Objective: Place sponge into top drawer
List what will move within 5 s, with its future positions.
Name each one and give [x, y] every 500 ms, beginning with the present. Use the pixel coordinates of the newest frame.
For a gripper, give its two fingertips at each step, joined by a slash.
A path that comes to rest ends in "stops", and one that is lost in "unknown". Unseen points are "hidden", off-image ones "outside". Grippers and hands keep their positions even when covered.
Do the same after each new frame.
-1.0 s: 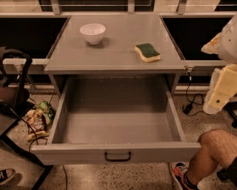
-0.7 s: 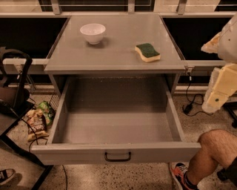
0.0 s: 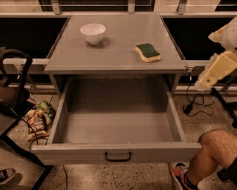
white robot gripper with yellow fingers: [198, 87]/[209, 37] [185, 71]/[209, 34] [171, 58]/[201, 30] [159, 45]/[192, 20] [148, 42]/[180, 18] [139, 43]/[170, 20] [133, 49]/[163, 26] [129, 53]/[157, 31] [131, 55]/[154, 37] [133, 53]/[152, 40] [136, 51]/[152, 41]

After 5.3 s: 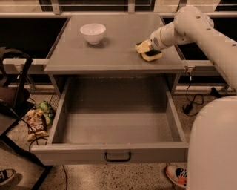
green and yellow sponge: [149, 51] [158, 49] [157, 67] [148, 91] [133, 105] [131, 103] [134, 106] [136, 108] [136, 109] [135, 111] [136, 115]
white robot gripper with yellow fingers: [137, 50]/[151, 42] [146, 49]/[160, 37] [145, 68]/[158, 53] [137, 91]/[149, 76] [124, 106]/[135, 92] [122, 104]/[133, 91] [126, 108]/[136, 95] [128, 110]/[137, 97] [128, 111]/[137, 98] [125, 113]/[135, 99] [121, 118]/[139, 96]

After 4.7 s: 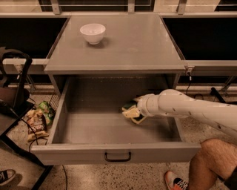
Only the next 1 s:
white robot gripper with yellow fingers: [124, 114]/[134, 99] [122, 119]/[140, 95] [123, 120]/[144, 92]

